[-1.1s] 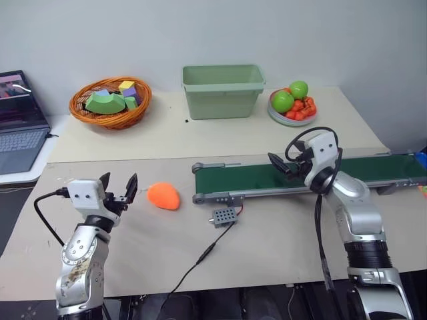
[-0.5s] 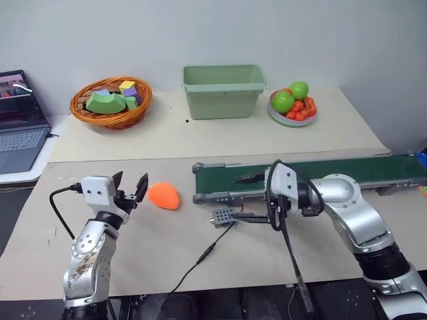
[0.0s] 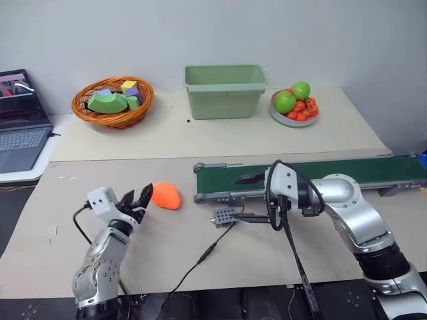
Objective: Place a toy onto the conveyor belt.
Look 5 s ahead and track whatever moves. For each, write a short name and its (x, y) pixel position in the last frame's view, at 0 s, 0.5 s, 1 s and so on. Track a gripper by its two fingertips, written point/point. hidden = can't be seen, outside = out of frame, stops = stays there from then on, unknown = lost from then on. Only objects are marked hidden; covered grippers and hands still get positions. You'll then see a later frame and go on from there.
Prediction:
orange plush carrot toy: (164, 195) (167, 195) (170, 195) (171, 195) (157, 125) (216, 173) (216, 179) (235, 176) (259, 173) (298, 170) (334, 167)
left gripper: (134, 190)/(151, 183) (152, 196)/(162, 185) (160, 198)/(168, 186) (163, 199)/(167, 192) (153, 130)/(157, 131) (218, 177)/(213, 181) (214, 180)/(210, 186) (216, 166)/(211, 187) (191, 162)/(200, 191) (191, 177)/(195, 202) (192, 175)/(196, 201)
right gripper: (230, 215)/(232, 182) (233, 214)/(237, 181) (235, 212)/(240, 179) (235, 211)/(240, 179) (236, 210)/(241, 179) (234, 207)/(240, 177) (238, 206)/(244, 175) (238, 205)/(244, 175) (239, 203)/(246, 173) stops

